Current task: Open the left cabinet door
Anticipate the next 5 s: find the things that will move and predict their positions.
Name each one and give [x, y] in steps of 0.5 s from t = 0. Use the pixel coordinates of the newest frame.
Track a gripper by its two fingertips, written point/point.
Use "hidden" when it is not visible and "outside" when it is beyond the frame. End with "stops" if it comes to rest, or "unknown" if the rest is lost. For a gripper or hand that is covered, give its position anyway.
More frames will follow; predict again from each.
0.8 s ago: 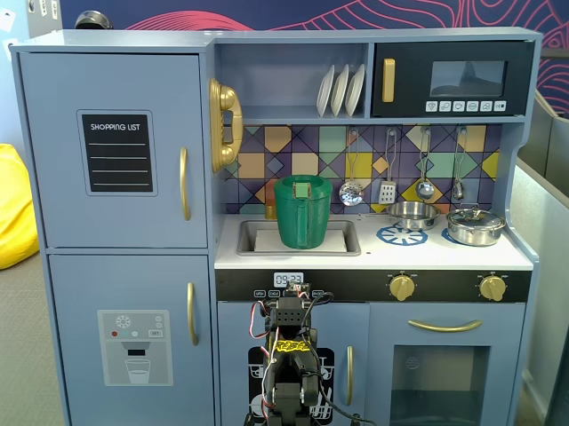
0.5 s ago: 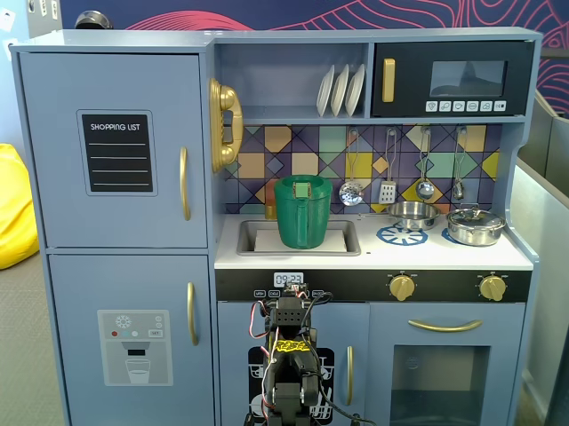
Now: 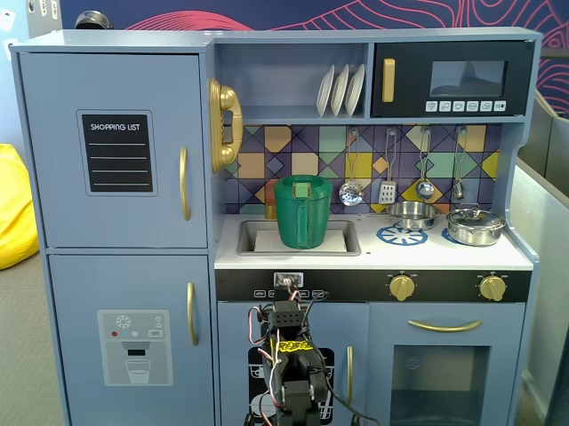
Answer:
blue cabinet door with shopping list: [117, 149] [117, 149] [117, 149] [117, 149] [117, 151] [110, 157] [108, 159] [108, 160] [89, 166] [79, 168] [77, 169]
gripper: [288, 354]/[287, 354] [240, 262]/[239, 262] [218, 215]/[212, 216] [196, 192]/[184, 195] [173, 190]/[161, 195] [145, 209]/[136, 217] [183, 205]/[174, 210] [211, 203]/[202, 206] [159, 209]/[152, 215] [174, 216]/[167, 220] [283, 300]/[277, 299]

